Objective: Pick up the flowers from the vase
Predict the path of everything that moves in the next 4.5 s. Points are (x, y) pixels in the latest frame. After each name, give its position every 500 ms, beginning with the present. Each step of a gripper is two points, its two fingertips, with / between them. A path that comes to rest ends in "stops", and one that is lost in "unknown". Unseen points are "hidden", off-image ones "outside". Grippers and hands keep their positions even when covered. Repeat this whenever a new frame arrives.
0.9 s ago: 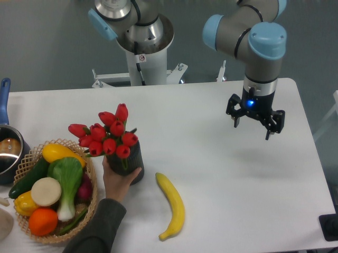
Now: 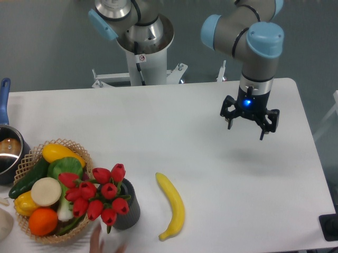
red tulip bouquet: (99, 195) (99, 195) (99, 195) (99, 195) (99, 195) (102, 196) (108, 191) (116, 182) (139, 169) (198, 156)
gripper: (261, 136)/(231, 127) (220, 148)/(191, 135) (161, 166)/(136, 144) (139, 190)/(117, 163) (126, 207)/(106, 178) (110, 197)/(110, 197) (115, 188)/(115, 188) (121, 182)/(121, 182) (131, 171)/(131, 171) (205, 164)/(205, 164)

